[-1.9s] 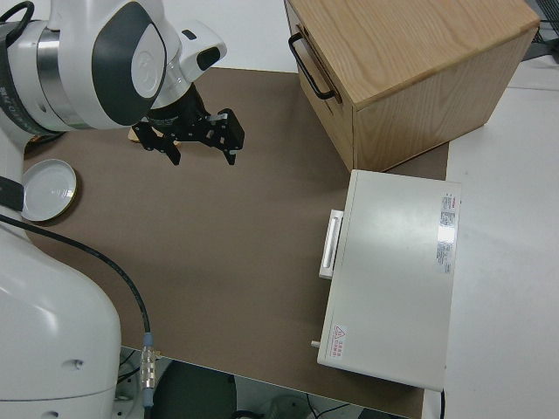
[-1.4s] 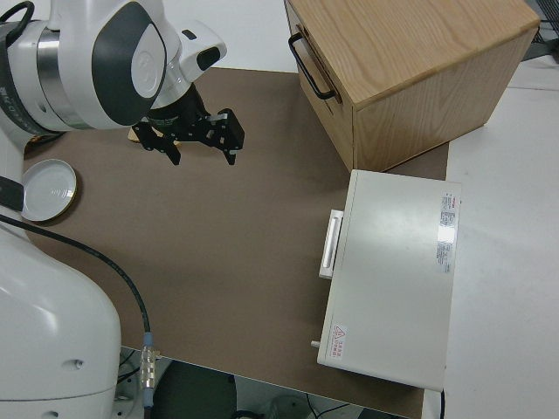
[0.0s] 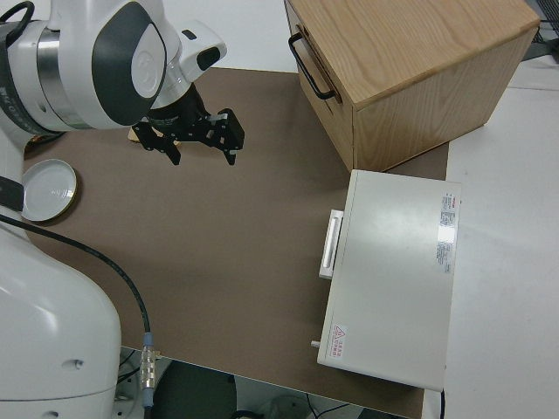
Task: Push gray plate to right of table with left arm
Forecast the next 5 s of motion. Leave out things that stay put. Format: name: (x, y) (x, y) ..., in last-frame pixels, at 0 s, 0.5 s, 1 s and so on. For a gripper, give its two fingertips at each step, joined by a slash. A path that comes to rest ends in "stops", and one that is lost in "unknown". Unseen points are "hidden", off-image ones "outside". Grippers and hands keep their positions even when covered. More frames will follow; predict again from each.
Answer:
left gripper: outside outside outside outside (15, 182)/(5, 185) (30, 189)/(13, 192) (34, 192)/(17, 195) (35, 194)/(19, 197) (31, 192)/(20, 195) (27, 191)/(21, 193) (32, 192)/(28, 194)

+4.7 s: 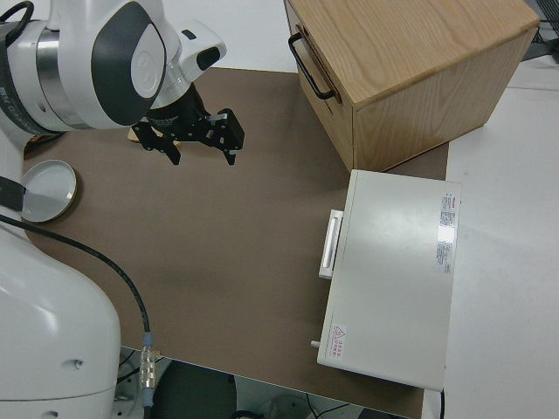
gray plate: (46, 191) (57, 194) (68, 196) (81, 200) (103, 209) (124, 217) (146, 225) (168, 233) (182, 237) (193, 241) (204, 245)
left gripper: (25, 190)/(21, 193) (35, 193)/(31, 195) (45, 196)/(41, 197) (57, 200)/(53, 201) (78, 209)/(74, 210) (99, 219)/(95, 219) (119, 227)/(116, 227) (141, 235)/(137, 235) (156, 238)/(150, 238) (171, 240)/(160, 239) (185, 242)/(171, 241)

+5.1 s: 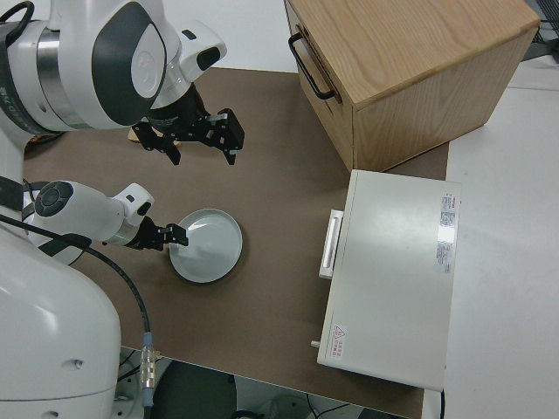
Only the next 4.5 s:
left gripper: (187, 242)/(172, 241) (171, 232)/(157, 230) (155, 222)/(142, 219) outside outside outside outside outside outside outside

